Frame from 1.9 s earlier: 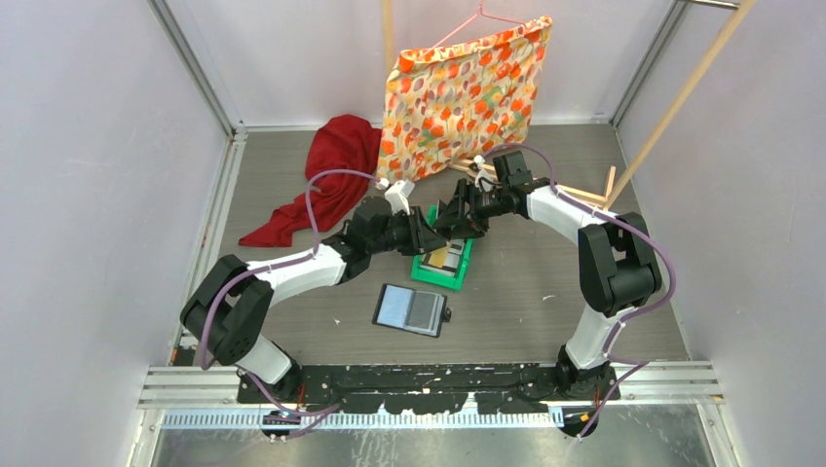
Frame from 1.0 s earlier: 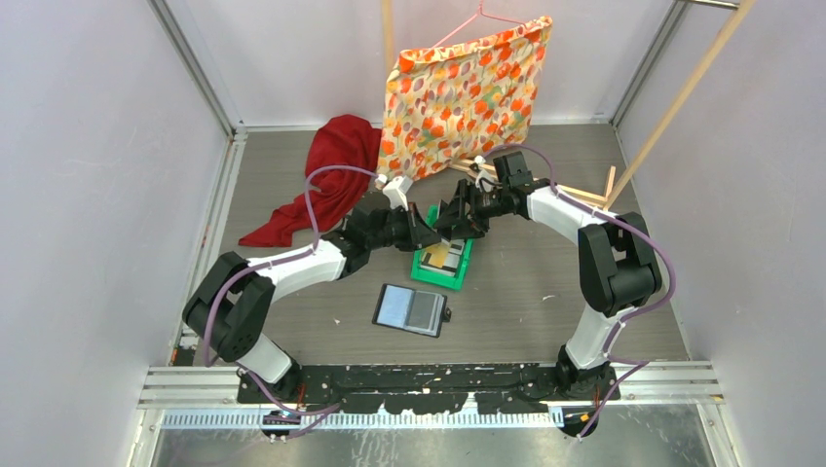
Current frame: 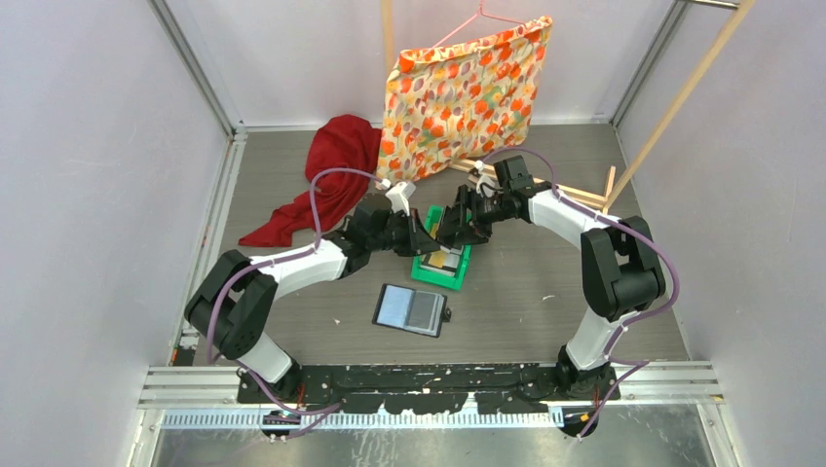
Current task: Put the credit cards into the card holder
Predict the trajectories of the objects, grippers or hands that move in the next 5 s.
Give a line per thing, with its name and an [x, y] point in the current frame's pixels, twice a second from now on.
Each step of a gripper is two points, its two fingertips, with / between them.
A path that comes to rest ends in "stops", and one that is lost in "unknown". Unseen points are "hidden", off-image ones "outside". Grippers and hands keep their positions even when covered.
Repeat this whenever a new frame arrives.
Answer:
silver card with black stripe: hidden [435, 236] [430, 236] [427, 237] [432, 235] [434, 236] [436, 236] [438, 236] [436, 237] [427, 240] [417, 240]
robot's left gripper: [438, 246]/[438, 246] [432, 250]/[432, 250] [423, 255]/[424, 255] [418, 255]/[419, 255] [425, 249]/[426, 249] [429, 249]/[429, 249] [429, 250]/[429, 250] [431, 247]/[432, 247] [429, 248]/[430, 248] [417, 251]/[417, 250] [406, 254]/[406, 253]
robot's right gripper: [438, 235]/[451, 243] [439, 236]/[453, 244] [441, 240]/[456, 246] [436, 234]/[454, 242] [429, 221]/[448, 236] [429, 220]/[445, 233] [434, 222]/[443, 232] [436, 220]/[445, 232] [440, 220]/[449, 232] [448, 219]/[459, 230] [439, 224]/[460, 231]

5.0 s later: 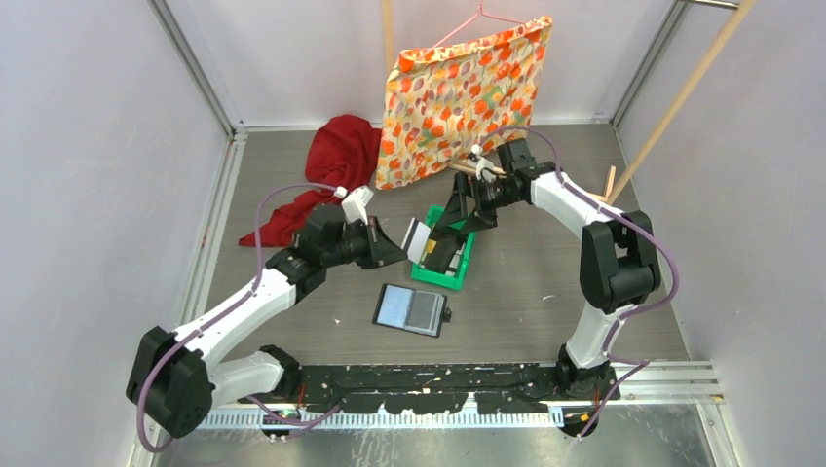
silver card with black stripe: [416, 240] [408, 285] [396, 314] [398, 308] [398, 305] [399, 301] [401, 306] [402, 307] [405, 307] [410, 311] [413, 314]
robot's left gripper: [405, 255]/[405, 255] [396, 297]/[396, 297] [385, 325]/[385, 325] [385, 319]/[386, 319] [387, 316]/[387, 315] [387, 311]/[388, 311] [389, 316]/[389, 315] [388, 319]/[389, 318] [392, 316]/[393, 316] [398, 320]/[399, 320] [402, 326]/[408, 324]
robot's right gripper: [440, 225]/[460, 231] [452, 270]/[456, 254] [450, 318]/[451, 301] [438, 326]/[440, 313] stops

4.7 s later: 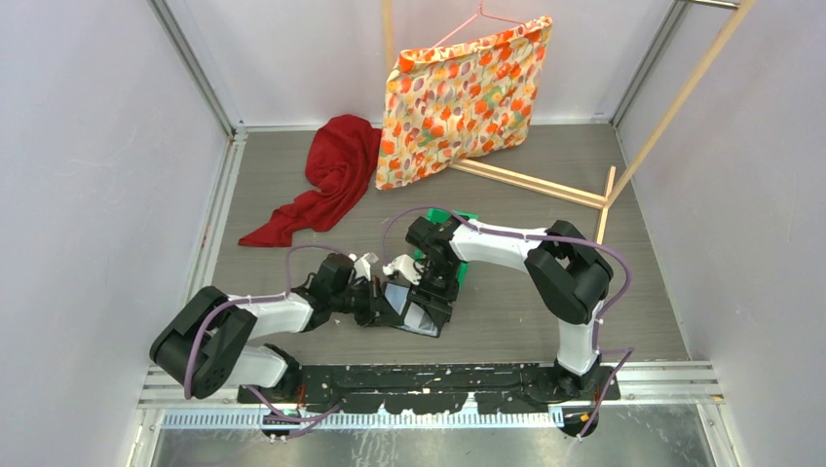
robot's left gripper: [402, 322]/[403, 322] [401, 323]/[410, 319] [392, 315]/[405, 308] [397, 305]/[400, 304] [398, 308]/[403, 306] [408, 311]/[413, 309] [415, 312]/[422, 309] [401, 290]/[414, 288] [369, 261]/[396, 259] [374, 260]/[399, 258] [380, 265]/[403, 260]
robot's right gripper: [438, 326]/[442, 313] [438, 327]/[442, 313] [436, 328]/[439, 314] [440, 321]/[442, 312] [438, 320]/[441, 313] [438, 320]/[441, 314] [441, 324]/[446, 312] [459, 292]/[461, 275] [436, 239]/[448, 228] [439, 251]/[453, 236] [436, 255]/[451, 241]

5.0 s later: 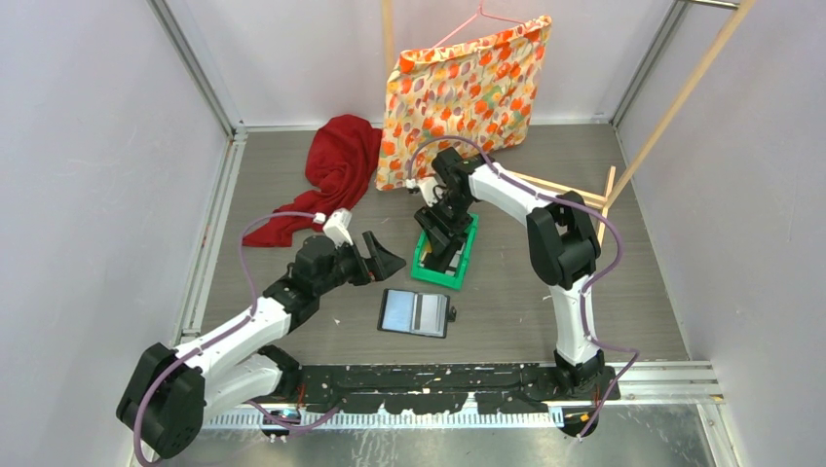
robot's right gripper: [436, 255]/[450, 241] [431, 261]/[444, 250] [426, 263]/[438, 255] [450, 259]/[440, 233] [445, 263]/[429, 249] [446, 265]/[427, 251] [448, 269]/[427, 258] [450, 270]/[429, 260] [449, 270]/[428, 260] [444, 255]/[424, 240] [454, 215]/[464, 194]

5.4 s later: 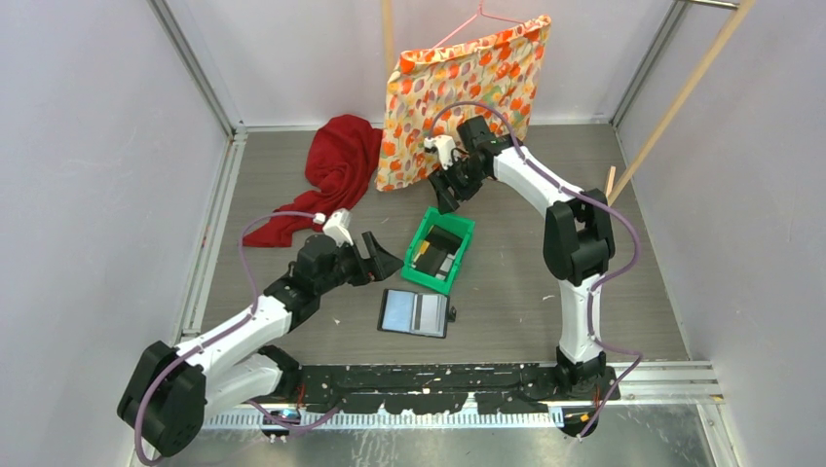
green plastic bin: [438, 250] [434, 248] [430, 246] [441, 234] [468, 221] [477, 228] [471, 238] [463, 243] [456, 247] [449, 251] [446, 253]
black card: [434, 257] [432, 254] [428, 252] [438, 236] [464, 225] [473, 234] [468, 246] [459, 255] [451, 259] [444, 262] [440, 264]
robot's left gripper: [378, 266]/[401, 261] [377, 262]/[399, 258] [377, 263]/[398, 258] [378, 266]/[399, 261] [378, 265]/[399, 260] [381, 265]/[401, 261] [390, 264]/[409, 259] [418, 253]/[439, 256] [447, 239]/[463, 244] [430, 256]/[460, 253] [420, 263]/[449, 249]
robot's right gripper: [442, 212]/[456, 199] [438, 214]/[452, 204] [446, 220]/[448, 219] [476, 208]/[478, 208] [489, 202]/[491, 202] [482, 205]/[484, 203] [488, 196]/[490, 194] [473, 212]/[475, 210] [460, 225]/[462, 224] stops

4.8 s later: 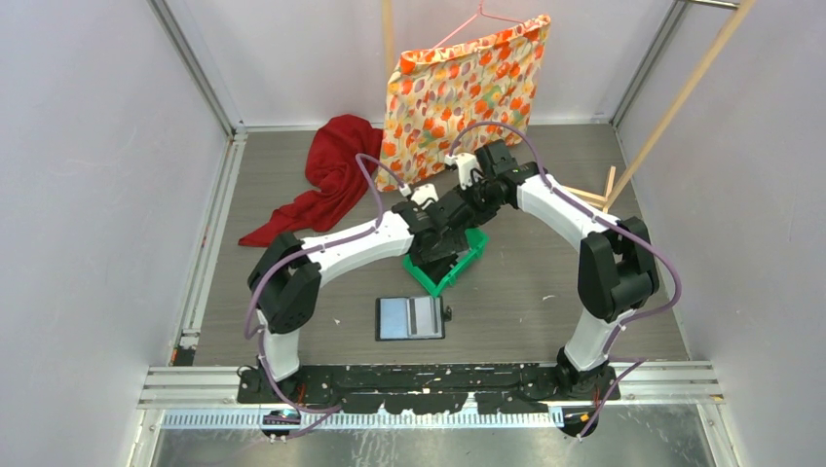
green plastic bin: [445, 253] [449, 252] [454, 251] [456, 250] [459, 249] [461, 247] [460, 250] [453, 259] stops
robot's left gripper: [428, 259]/[459, 248] [408, 257]/[439, 247] [389, 245]/[421, 246] [392, 249]/[425, 250] [401, 255]/[431, 257] [409, 260]/[436, 262] [414, 255]/[439, 256] [413, 259]/[434, 259] [417, 256]/[432, 255] [417, 256]/[431, 255] [411, 243]/[430, 244]
robot's right gripper: [462, 226]/[464, 225] [461, 227]/[463, 226] [463, 224]/[473, 210] [451, 249]/[461, 234] [448, 251]/[464, 233] [447, 252]/[464, 233] [445, 257]/[460, 239] [440, 255]/[451, 244] [442, 262]/[450, 255] [443, 264]/[453, 257] [446, 260]/[460, 248]

